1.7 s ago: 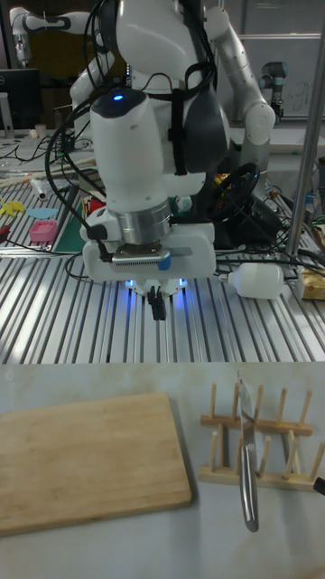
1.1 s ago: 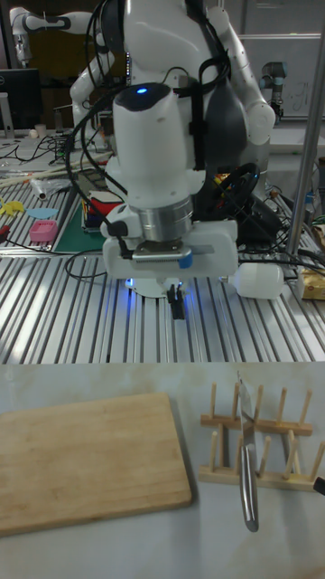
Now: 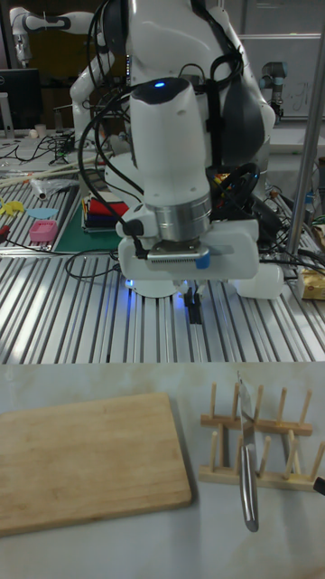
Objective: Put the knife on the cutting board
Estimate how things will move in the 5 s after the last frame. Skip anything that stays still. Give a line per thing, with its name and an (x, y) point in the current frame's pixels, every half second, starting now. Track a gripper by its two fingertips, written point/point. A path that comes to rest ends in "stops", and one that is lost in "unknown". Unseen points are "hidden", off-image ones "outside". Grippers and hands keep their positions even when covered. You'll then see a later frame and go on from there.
white gripper with black fingers: (192, 323)/(200, 323) (194, 323)/(200, 323) (199, 335)/(206, 335) (208, 355)/(215, 355) (217, 376)/(223, 376) (223, 385)/(229, 385) (227, 393)/(234, 393) (232, 400)/(239, 400) (229, 401)/(243, 402) (227, 403)/(246, 405) (224, 404)/(250, 407)

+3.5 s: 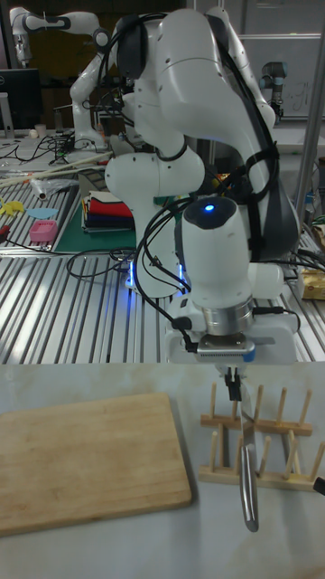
white gripper with black fingers: (232, 400)/(239, 400) (229, 401)/(243, 402) (227, 403)/(246, 405) (224, 404)/(250, 407) (221, 406)/(254, 409) (219, 407)/(258, 412) (216, 409)/(262, 414) (213, 410)/(266, 416) (217, 422)/(273, 428) (224, 431)/(275, 436) (228, 434)/(274, 439)

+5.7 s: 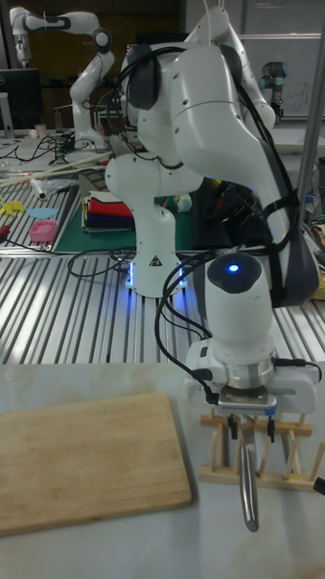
steel cleaver knife: (248, 454) (250, 454) (251, 452) (248, 442) (245, 425) (238, 416) (224, 411) (212, 410) (204, 416) (195, 422) (182, 426)
white gripper with black fingers: (235, 439)/(272, 442) (246, 440)/(261, 441) (250, 439)/(257, 440) (248, 428)/(255, 429) (245, 413)/(252, 414) (237, 403)/(245, 405) (221, 395)/(229, 396) (209, 393)/(217, 394) (201, 399)/(209, 400) (193, 405)/(202, 406) (181, 409)/(189, 410)

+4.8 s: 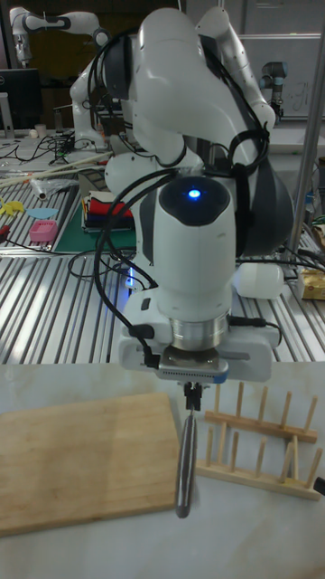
steel cleaver knife: (190, 426) (169, 426) (147, 427) (133, 430) (131, 447) (135, 457) (139, 465) (139, 466) (139, 468) (134, 468) (129, 469)
white gripper with black fingers: (189, 409)/(197, 410) (169, 408)/(177, 409) (149, 407)/(157, 408) (136, 410)/(144, 411) (132, 429)/(140, 429) (136, 440)/(143, 441) (141, 448)/(147, 448) (141, 450)/(147, 450) (141, 451)/(147, 452) (130, 451)/(157, 452) (120, 451)/(167, 452)

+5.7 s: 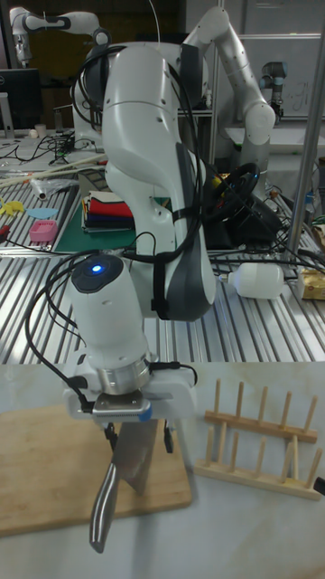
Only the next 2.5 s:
white gripper with black fingers: (115, 451)/(170, 452) (109, 452)/(163, 455) (102, 452)/(156, 457) (101, 433)/(156, 438) (100, 414)/(156, 419) (99, 402)/(156, 407)

